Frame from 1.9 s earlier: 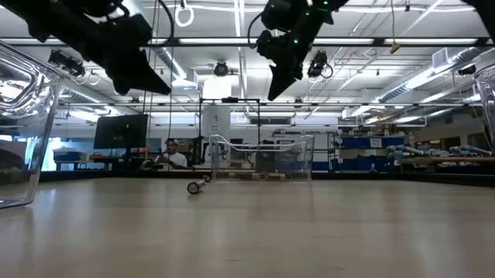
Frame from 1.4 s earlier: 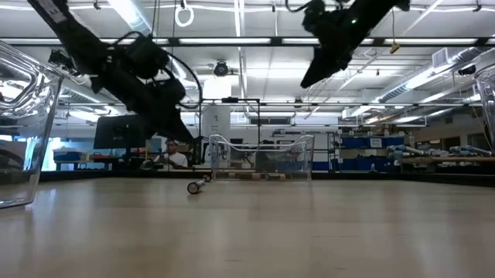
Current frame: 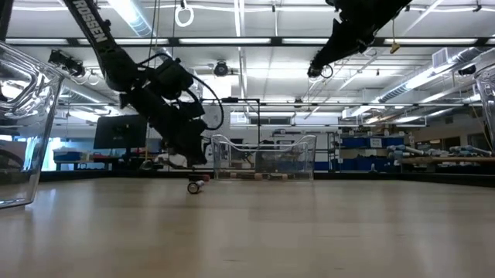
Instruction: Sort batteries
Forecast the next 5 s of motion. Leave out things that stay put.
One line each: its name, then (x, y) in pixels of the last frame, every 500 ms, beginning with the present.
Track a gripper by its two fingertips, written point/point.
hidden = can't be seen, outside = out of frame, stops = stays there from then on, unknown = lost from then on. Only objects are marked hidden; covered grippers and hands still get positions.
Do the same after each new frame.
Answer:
red and black battery: (199, 178) (199, 178) (199, 178) (199, 178) (199, 178) (199, 174) (198, 168) (221, 89) hidden hidden (234, 4)
robot's left gripper: (204, 162)/(204, 162) (194, 170)/(194, 170) (195, 172)/(198, 173) (194, 172)/(196, 175) (190, 177)/(192, 180) (190, 180)/(190, 181) (186, 173)/(185, 173) (220, 115)/(219, 115) (215, 12)/(213, 9) (219, 8)/(217, 4) (222, 14)/(220, 10)
robot's right gripper: (315, 66)/(315, 66) (315, 63)/(315, 63) (315, 63)/(315, 63) (315, 63)/(315, 63) (315, 63)/(315, 63) (315, 63)/(315, 64) (316, 63)/(316, 63) (313, 80)/(313, 80) (290, 39)/(292, 44) outside/(241, 1) outside/(232, 2)

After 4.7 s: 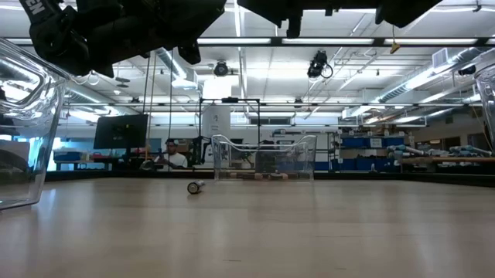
robot's left gripper: (219, 7)/(217, 3) (227, 17)/(226, 13) (229, 19)/(227, 15) (232, 27)/(228, 19) (234, 46)/(232, 39) (234, 65)/(232, 59) (234, 70)/(232, 64) (233, 73)/(231, 68) (218, 105)/(214, 101) (182, 121)/(180, 122) (190, 154)/(171, 157)
robot's right gripper: outside/(238, 1) outside/(230, 3) outside outside (298, 0)/(298, 6) (484, 19)/(476, 31) outside outside outside (411, 43)/(409, 44) (389, 51)/(384, 54)

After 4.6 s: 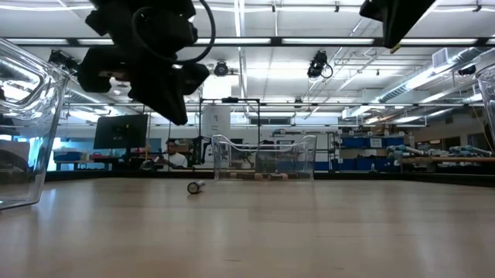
silver and black battery: (196, 187) (196, 187) (195, 184) (192, 172) (189, 140) (186, 74) hidden hidden hidden hidden hidden
robot's left gripper: (181, 122)/(177, 122) (195, 159)/(175, 163) (200, 188)/(180, 192) (181, 193)/(175, 194) (185, 152)/(179, 153) (137, 60)/(132, 59) outside outside outside outside outside
robot's right gripper: (397, 45)/(394, 47) (389, 51)/(384, 54) (388, 52)/(382, 54) (385, 52)/(380, 55) (387, 59)/(382, 60) (371, 53)/(368, 54) (329, 83)/(329, 83) (301, 121)/(301, 121) (311, 124)/(311, 124) (325, 102)/(325, 102) (325, 103)/(325, 103)

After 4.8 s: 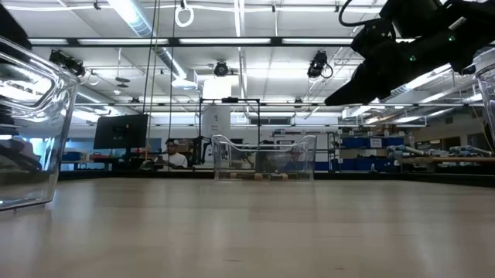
robot's left gripper: outside outside outside (104, 42)/(104, 42) (133, 45)/(133, 45) (132, 37)/(132, 37) (140, 57)/(140, 57) (135, 74)/(135, 74) (136, 83)/(136, 83) stops
robot's right gripper: (325, 103)/(325, 103) (325, 104)/(325, 104) (325, 104)/(325, 104) (326, 94)/(325, 94) (349, 92)/(349, 92) (375, 91)/(375, 91) (382, 84)/(382, 84) (379, 96)/(379, 96) (374, 101)/(374, 101) (374, 109)/(374, 109) (374, 109)/(373, 110)

